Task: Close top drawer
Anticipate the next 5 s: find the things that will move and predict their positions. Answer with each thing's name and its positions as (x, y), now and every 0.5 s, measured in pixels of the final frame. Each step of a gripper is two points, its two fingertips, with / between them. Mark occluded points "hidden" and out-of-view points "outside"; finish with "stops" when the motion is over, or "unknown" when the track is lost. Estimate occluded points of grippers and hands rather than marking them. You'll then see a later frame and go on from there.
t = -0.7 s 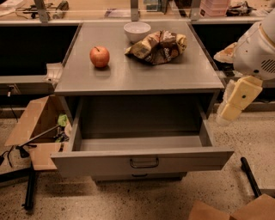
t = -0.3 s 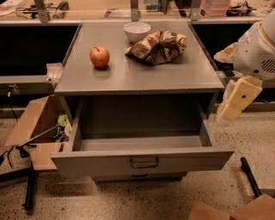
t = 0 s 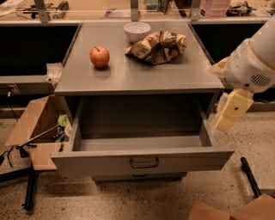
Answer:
gray top drawer: (142, 137) (142, 137) (142, 137) (142, 137) (142, 137) (142, 137) (142, 136) (142, 135) (142, 132) (141, 128) (141, 124)
robot gripper with yellow fingers: (209, 70)/(216, 134) (202, 90)/(209, 153) (195, 110)/(202, 171) (191, 120)/(196, 177) (188, 144)/(189, 172) (188, 163)/(187, 167) (186, 164)/(186, 168) (182, 162)/(183, 165) (178, 158)/(179, 161) (175, 154)/(176, 157) (174, 147)/(176, 150)

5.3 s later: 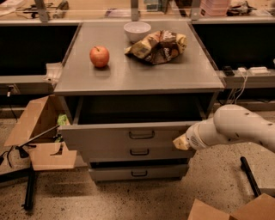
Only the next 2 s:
gray top drawer: (140, 121) (140, 117) (140, 113) stops
robot gripper with yellow fingers: (173, 141)/(175, 144) (170, 130)/(172, 133) (169, 123)/(171, 126) (173, 122)/(174, 125) (177, 121)/(178, 124)

